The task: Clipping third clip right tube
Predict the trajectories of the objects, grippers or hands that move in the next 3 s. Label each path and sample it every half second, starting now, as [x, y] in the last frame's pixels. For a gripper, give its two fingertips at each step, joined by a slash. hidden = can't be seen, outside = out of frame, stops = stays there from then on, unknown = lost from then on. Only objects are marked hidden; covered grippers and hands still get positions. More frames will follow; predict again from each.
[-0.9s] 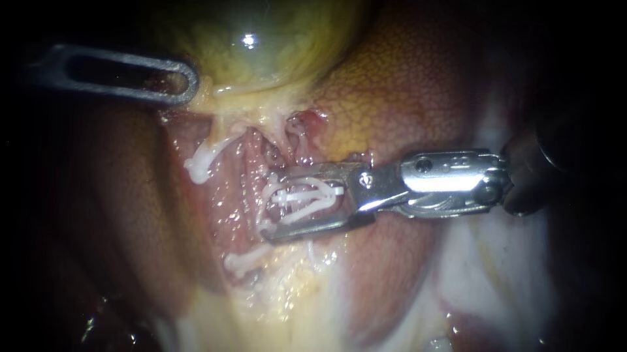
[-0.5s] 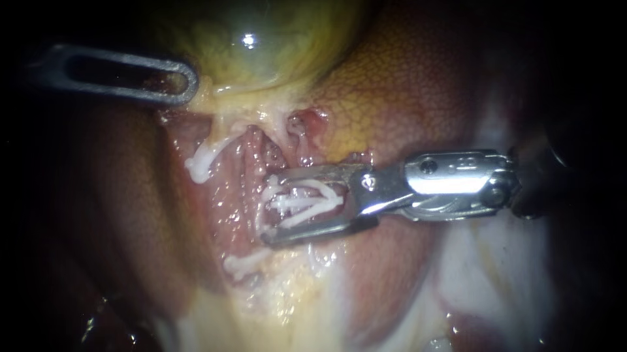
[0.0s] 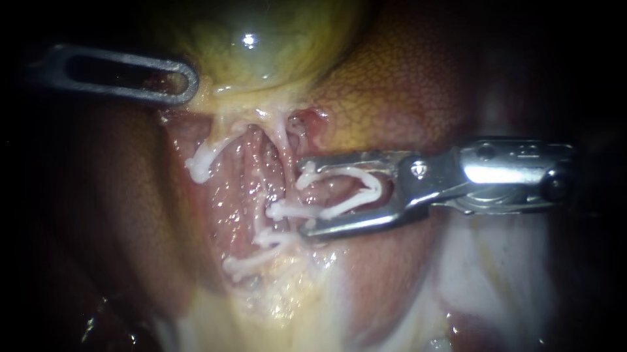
white surgical clip: [342, 191] [352, 173] [320, 173] [295, 178] [291, 168] [287, 158] [285, 152]
right gripper: [299, 163]/[301, 233] [314, 146]/[313, 208] [287, 147]/[280, 205] [262, 154]/[256, 208] [254, 149]/[250, 192] [247, 145]/[243, 177] [242, 143]/[239, 167]

